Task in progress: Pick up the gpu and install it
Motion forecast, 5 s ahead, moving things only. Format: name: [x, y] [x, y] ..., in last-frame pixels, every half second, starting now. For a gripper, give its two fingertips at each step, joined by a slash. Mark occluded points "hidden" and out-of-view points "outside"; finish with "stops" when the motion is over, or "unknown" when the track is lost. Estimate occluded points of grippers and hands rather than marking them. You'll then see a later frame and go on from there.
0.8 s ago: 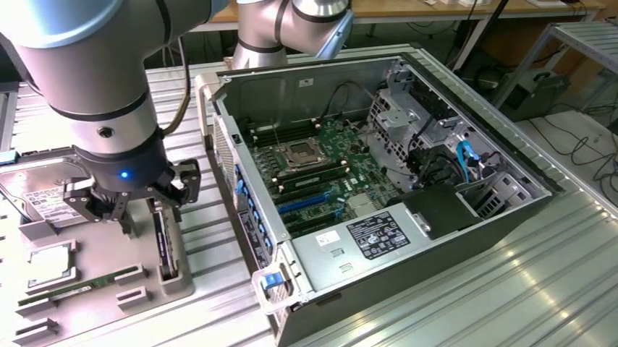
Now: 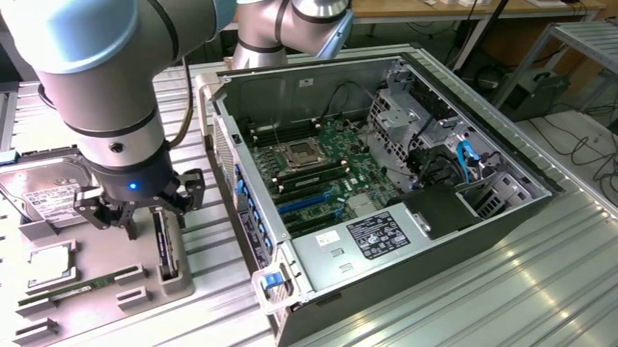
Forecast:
gripper: [181, 225]/[137, 234] [182, 228]/[139, 238] [183, 232]/[141, 242] [183, 235]/[142, 244] [181, 236]/[145, 244] [181, 236]/[145, 244] [181, 236]/[145, 244] [181, 236]/[145, 244] [174, 238]/[153, 243] stops

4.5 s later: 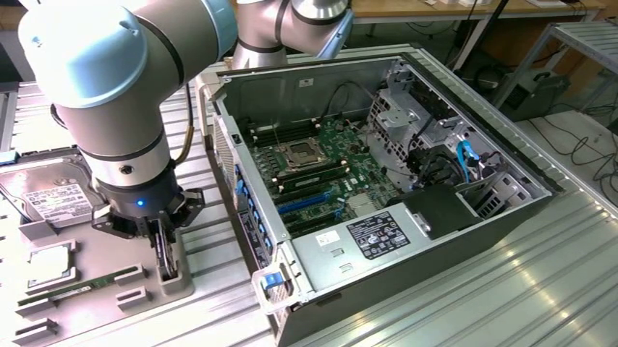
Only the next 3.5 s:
graphics card: [163, 243] [163, 242] [163, 242] [162, 241] [162, 241] [160, 238] [158, 234] [156, 231]
gripper: [171, 240]/[157, 243] [171, 240]/[157, 243] [171, 240]/[157, 243] [171, 239]/[157, 242] [170, 237]/[156, 240] [168, 233]/[154, 236] [167, 230]/[153, 233] [166, 226]/[152, 229]

